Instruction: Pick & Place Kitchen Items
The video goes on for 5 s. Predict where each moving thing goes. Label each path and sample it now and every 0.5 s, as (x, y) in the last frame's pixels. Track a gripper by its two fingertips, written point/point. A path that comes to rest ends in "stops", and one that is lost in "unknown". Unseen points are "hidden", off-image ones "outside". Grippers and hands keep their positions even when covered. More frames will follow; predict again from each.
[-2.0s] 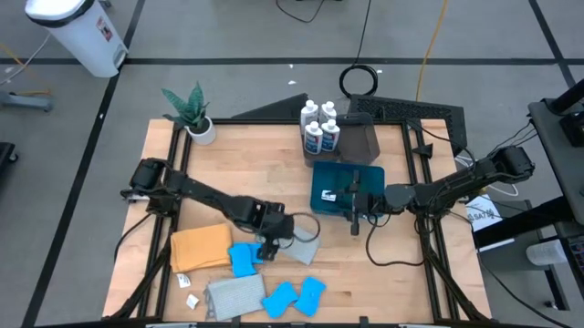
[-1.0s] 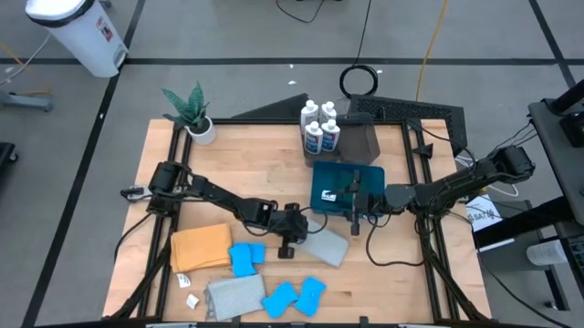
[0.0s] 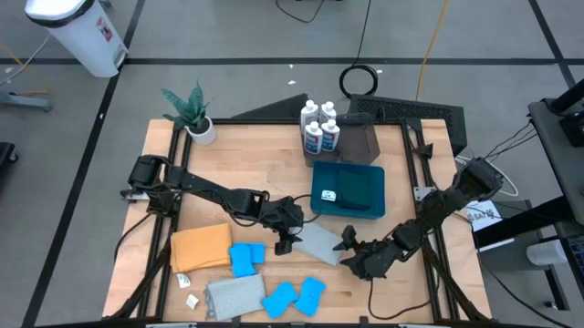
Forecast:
grey cloth: (316, 241) (316, 241) (317, 241) (322, 237) (328, 233) (333, 193) (328, 191) (322, 187) (327, 188) (335, 191) (341, 194)
robot's right gripper: (339, 262)/(333, 251) (338, 252)/(332, 244) (337, 249)/(335, 246) (334, 245)/(334, 245) (340, 215)/(340, 215) (351, 179)/(351, 179) (335, 185)/(335, 185) (331, 173)/(331, 173) (339, 180)/(339, 180) (354, 178)/(354, 178) (365, 188)/(365, 188)

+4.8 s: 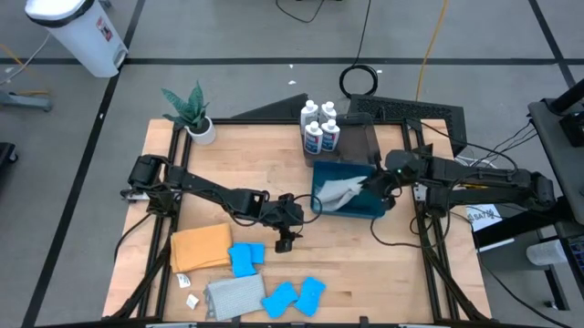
robot's left gripper: (303, 222)/(303, 236) (303, 222)/(303, 236) (303, 222)/(303, 236) (303, 222)/(303, 236) (304, 221)/(304, 235) (304, 221)/(304, 235) (304, 221)/(304, 235) (304, 221)/(304, 235) (305, 221)/(304, 235) (274, 237)/(273, 250) (229, 227)/(232, 240)
robot's right gripper: (358, 183)/(358, 183) (366, 190)/(366, 189) (365, 192)/(366, 185) (358, 189)/(359, 181) (352, 198)/(352, 198) (354, 192)/(354, 192) (345, 186)/(345, 186) (343, 194)/(343, 194) (337, 182)/(337, 182) (329, 186)/(329, 185) (330, 191)/(330, 191)

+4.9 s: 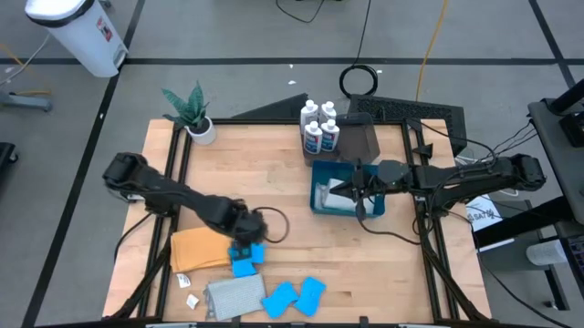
orange cloth: (201, 248) (202, 247) (217, 237) (249, 214) (249, 214) (253, 214) (258, 214) stops
blue sponge: (242, 261) (243, 260) (252, 257) (266, 248) stops
blue sponge: (248, 252) (250, 252) (262, 251) (276, 253) stops
robot's left gripper: (241, 227)/(243, 241) (204, 240)/(204, 241) (223, 227)/(224, 228) (259, 203)/(260, 205) (240, 220)/(239, 222) (231, 223)/(232, 223) (249, 221)/(250, 222) (257, 222)/(257, 224) (269, 218)/(269, 221) (282, 184)/(281, 201) (292, 196)/(283, 207)

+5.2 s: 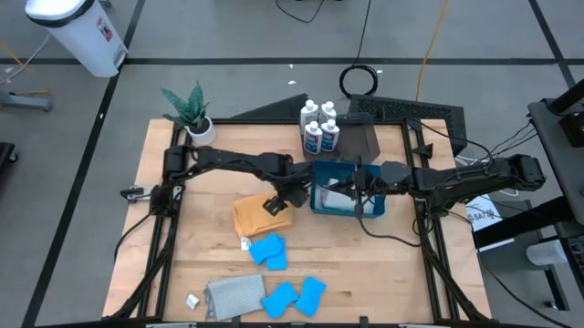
orange cloth: (262, 213) (262, 213) (262, 213) (266, 213) (274, 203) (283, 195) (288, 198) (287, 201) (288, 203) (294, 199) (324, 174)
robot's left gripper: (294, 196)/(284, 206) (287, 199)/(277, 208) (279, 201)/(274, 207) (280, 199)/(279, 200) (277, 169)/(277, 170) (278, 183)/(278, 183) (279, 191)/(279, 191) (280, 196)/(280, 197) (283, 199)/(283, 201) (270, 180)/(271, 192) (248, 162)/(250, 173)
robot's right gripper: (329, 186)/(329, 186) (329, 182)/(329, 182) (330, 183)/(330, 183) (330, 183)/(330, 183) (329, 182)/(329, 181) (317, 194)/(319, 178) (284, 202)/(286, 183) (280, 203)/(281, 187) (282, 203)/(282, 203) (298, 191)/(298, 191) (337, 167)/(337, 167)

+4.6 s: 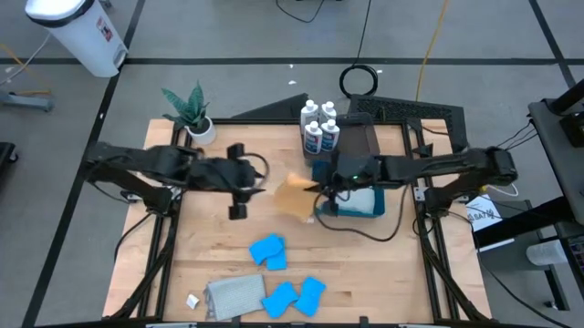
orange cloth: (296, 198) (331, 168) (347, 166) (336, 175) (337, 182) (341, 186) stops
robot's left gripper: (265, 177)/(265, 188) (245, 161)/(247, 172) stops
robot's right gripper: (305, 186)/(305, 186) (345, 162)/(345, 162) (361, 165)/(362, 165) (346, 179)/(346, 179) (349, 184)/(349, 184) (351, 185)/(351, 185) (350, 184)/(350, 184) (356, 187)/(356, 187) (358, 193)/(358, 192) (359, 191)/(360, 191) (355, 192)/(361, 188)

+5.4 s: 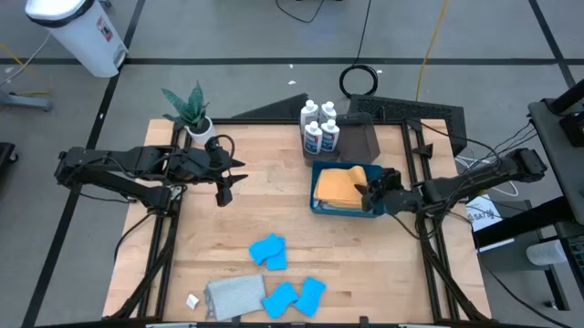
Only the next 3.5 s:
robot's right gripper: (356, 184)/(364, 178) (350, 177)/(355, 170) (351, 180)/(353, 177) (369, 181)/(369, 181) (357, 177)/(357, 177) (343, 195)/(343, 195) (343, 198)/(343, 198) (354, 202)/(354, 202)

